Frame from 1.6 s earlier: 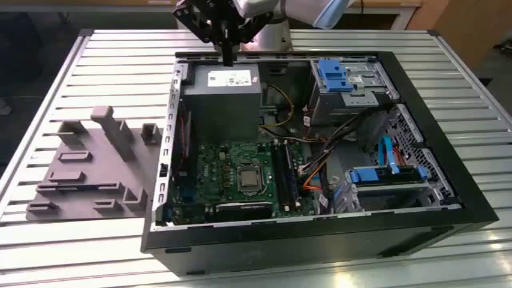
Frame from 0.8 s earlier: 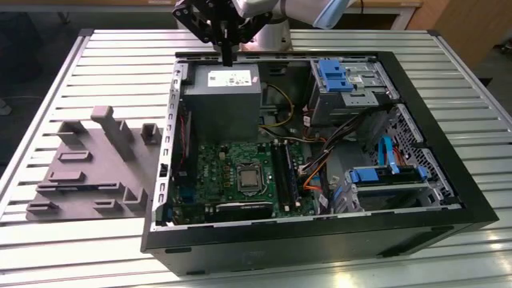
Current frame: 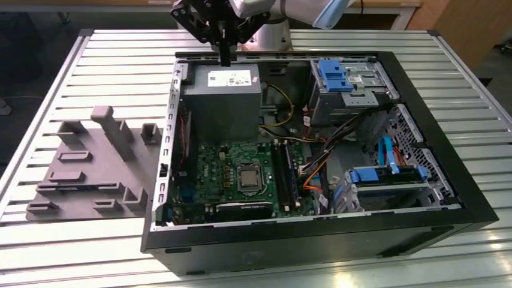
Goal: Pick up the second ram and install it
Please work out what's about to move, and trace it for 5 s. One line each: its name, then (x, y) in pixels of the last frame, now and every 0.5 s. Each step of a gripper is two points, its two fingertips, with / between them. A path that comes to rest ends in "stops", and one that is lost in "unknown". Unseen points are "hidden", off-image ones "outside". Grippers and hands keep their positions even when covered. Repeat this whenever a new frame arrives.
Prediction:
gripper: (227, 66)/(227, 66) (225, 66)/(225, 66) (224, 66)/(223, 66) (221, 66)/(221, 66) (219, 66)/(219, 66) (217, 66)/(217, 66) (214, 66)/(214, 66) (211, 66)/(211, 66) (209, 66)/(208, 66) (206, 66)/(205, 66) (203, 67)/(202, 67)

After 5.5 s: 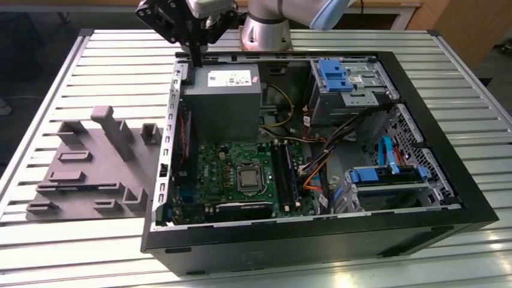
gripper: (200, 67)/(199, 67) (197, 67)/(196, 67) (194, 67)/(193, 67) (190, 67)/(190, 67) (186, 67)/(186, 67) (182, 67)/(182, 67) (177, 67)/(177, 67) (172, 67)/(172, 67) (167, 67)/(166, 67) (161, 68)/(161, 68) (156, 68)/(155, 68)

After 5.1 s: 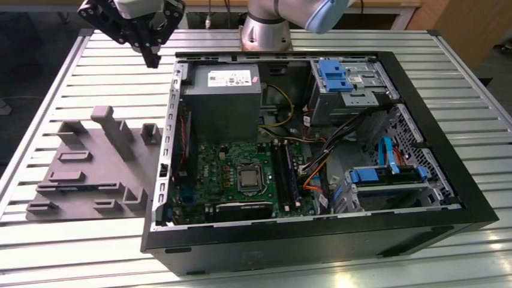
gripper: (155, 68)/(154, 68) (148, 68)/(148, 68) (142, 68)/(142, 68) (137, 69)/(137, 69) (133, 71)/(133, 71) (130, 73)/(129, 73) (126, 75)/(126, 75) (123, 76)/(123, 76) (120, 78)/(120, 78) (118, 80)/(118, 80) (117, 82)/(117, 82)

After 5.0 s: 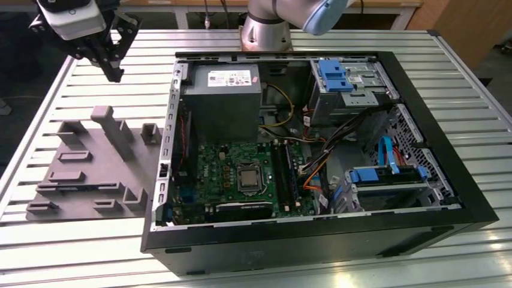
gripper: (117, 82)/(117, 82) (117, 84)/(116, 84) (116, 86)/(116, 86) (116, 89)/(115, 89) (115, 91)/(115, 91) (114, 94)/(113, 94) (112, 96)/(112, 96) (109, 97)/(109, 97) (104, 98)/(103, 98) (99, 100)/(98, 100) (94, 101)/(93, 101)

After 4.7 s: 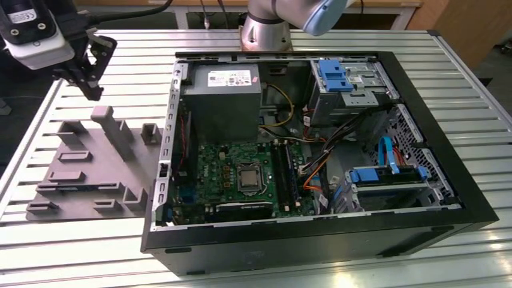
gripper: (97, 100)/(96, 100) (92, 102)/(91, 102) (87, 103)/(87, 103) (81, 104)/(80, 104) (76, 105)/(75, 105) (71, 106)/(71, 106) (67, 108)/(67, 108) (65, 112)/(65, 112) (64, 115)/(64, 115) (63, 118)/(63, 118) (62, 121)/(62, 121)

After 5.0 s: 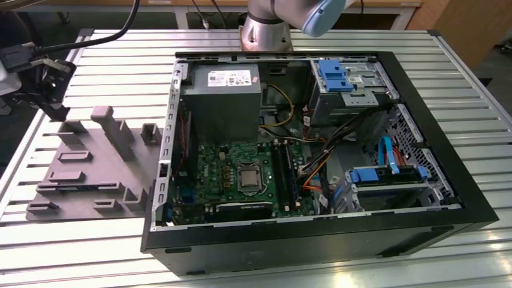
gripper: (62, 121)/(62, 121) (62, 123)/(62, 123) (62, 124)/(61, 124) (61, 125)/(61, 125) (60, 126)/(60, 126) (60, 128)/(60, 128) (59, 129)/(59, 129) (59, 131)/(58, 131) (58, 133)/(57, 133) (57, 135)/(57, 135) (57, 138)/(57, 138)

